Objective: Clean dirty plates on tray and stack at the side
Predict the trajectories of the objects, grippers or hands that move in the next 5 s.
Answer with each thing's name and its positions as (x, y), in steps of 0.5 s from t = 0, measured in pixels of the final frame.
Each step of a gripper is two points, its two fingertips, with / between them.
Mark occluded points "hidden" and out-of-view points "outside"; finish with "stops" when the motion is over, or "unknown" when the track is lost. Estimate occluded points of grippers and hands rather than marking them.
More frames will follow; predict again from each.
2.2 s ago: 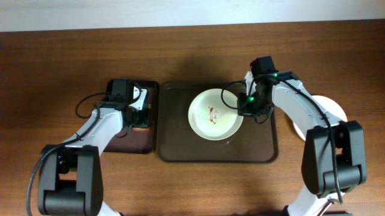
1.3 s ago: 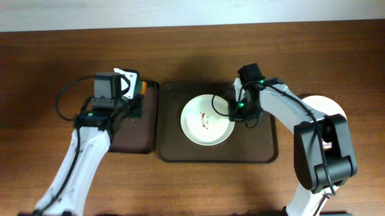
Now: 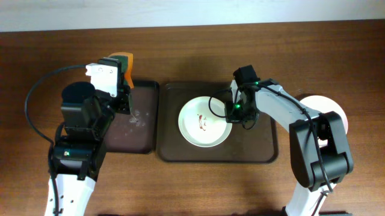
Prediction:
green and orange sponge: (123, 70) (126, 71) (160, 90) (195, 108) (198, 113) (193, 114) (158, 111) (141, 116) (141, 121) stops
robot's left gripper: (122, 76)/(122, 76) (126, 78)/(126, 78) (140, 116)/(140, 116) (190, 104)/(190, 104) (210, 123)/(210, 123) (198, 118)/(198, 118) (163, 106)/(163, 106) (136, 121)/(147, 122) (142, 112)/(144, 112) (137, 121)/(149, 121) (131, 119)/(150, 121)

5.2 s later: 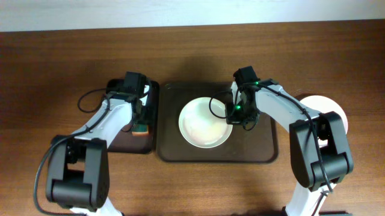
white plate: (205, 122) (214, 111) (224, 101) (241, 95) (269, 97) (298, 99) (317, 114) (321, 122) stops
robot's left gripper: (134, 116)/(151, 117) (131, 115)/(154, 116) (130, 116)/(154, 118) (130, 116)/(154, 117) (134, 119)/(153, 120) (144, 126)/(144, 126) (128, 110)/(154, 112) (114, 102)/(144, 99) (105, 126)/(135, 118) (95, 135)/(130, 133) (95, 135)/(130, 133)
robot's right gripper: (230, 122)/(230, 122) (230, 122)/(230, 122) (252, 106)/(252, 106) (251, 90)/(251, 90) (282, 97)/(282, 97) (321, 109)/(321, 109) (345, 131)/(346, 132) (287, 105)/(308, 118) (260, 116)/(289, 116) (276, 136)/(310, 133) (287, 135)/(325, 131)

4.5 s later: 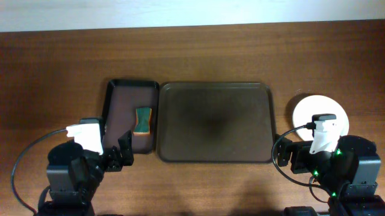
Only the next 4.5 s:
robot's left gripper: (95, 135)/(130, 133) (95, 135)/(130, 133) (95, 135)/(130, 134) (95, 135)/(130, 134) (96, 137)/(130, 135) (101, 134)/(134, 135) (104, 137)/(135, 137) stops
robot's right gripper: (276, 136)/(310, 133) (287, 135)/(325, 131) (274, 127)/(309, 121) (265, 133)/(297, 128) stops

